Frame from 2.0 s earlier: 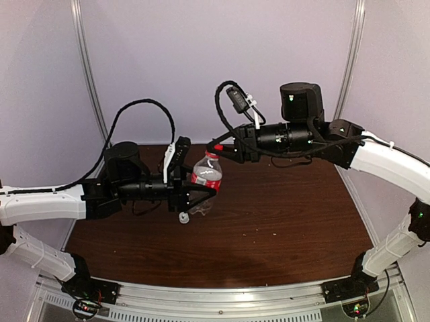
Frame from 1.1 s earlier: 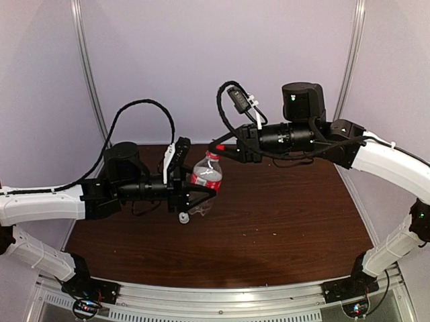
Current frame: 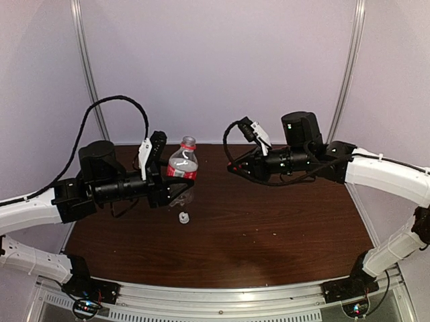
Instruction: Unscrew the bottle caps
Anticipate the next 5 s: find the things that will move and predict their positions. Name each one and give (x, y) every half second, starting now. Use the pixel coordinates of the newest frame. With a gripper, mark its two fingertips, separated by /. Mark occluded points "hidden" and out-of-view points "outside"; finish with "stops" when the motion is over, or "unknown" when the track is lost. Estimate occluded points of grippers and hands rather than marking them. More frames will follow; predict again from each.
clear bottle with red label: (182, 172) (165, 167) (162, 168) (162, 169) (164, 171) (174, 177) (191, 192) (194, 194) (196, 193) (204, 187) (228, 171)
red bottle cap: (233, 167) (229, 204) (228, 215) stops
robot's left gripper: (186, 169)/(193, 182) (164, 164)/(175, 174) (162, 165)/(173, 176) (162, 166)/(173, 176) (164, 167)/(175, 178) (174, 174)/(184, 185) (196, 191)/(201, 205) (201, 190)/(204, 205) (201, 190)/(205, 205) (196, 180)/(204, 206) (165, 161)/(184, 180)
robot's right gripper: (228, 168)/(232, 164) (223, 208)/(228, 204) (223, 217)/(227, 213) (224, 217)/(231, 211) (223, 212)/(237, 200) (226, 175)/(239, 159) (211, 156)/(217, 140) (200, 176)/(203, 166) (200, 175)/(202, 170) (205, 172)/(208, 166) (230, 155)/(236, 151)

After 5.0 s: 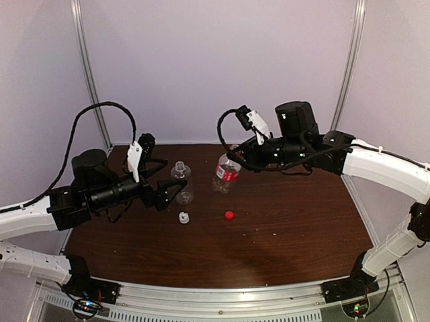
clear bottle with red label: (228, 170) (234, 181) (235, 190) stops
robot's left gripper: (167, 162)/(186, 182) (148, 161)/(172, 176) (148, 164)/(172, 179) (147, 165)/(171, 179) (146, 164)/(171, 179) (143, 166)/(168, 180) (123, 163)/(150, 172) (104, 158)/(131, 163) (107, 147)/(133, 154) (112, 147)/(136, 156) (109, 152)/(134, 161)
robot's right gripper: (228, 156)/(234, 152) (236, 165)/(243, 162) (230, 179)/(237, 175) (228, 179)/(236, 175) (226, 183)/(243, 173) (229, 178)/(250, 167) (247, 157)/(270, 149) (285, 140)/(311, 137) (291, 146)/(317, 141) (294, 150)/(320, 144) (302, 151)/(329, 146)

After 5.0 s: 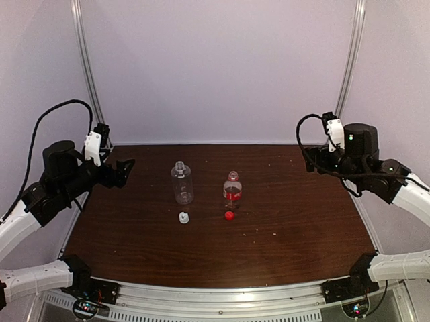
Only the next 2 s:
robot's right gripper: (303, 151)/(330, 146) (303, 153)/(331, 148) (307, 151)/(335, 148) stops

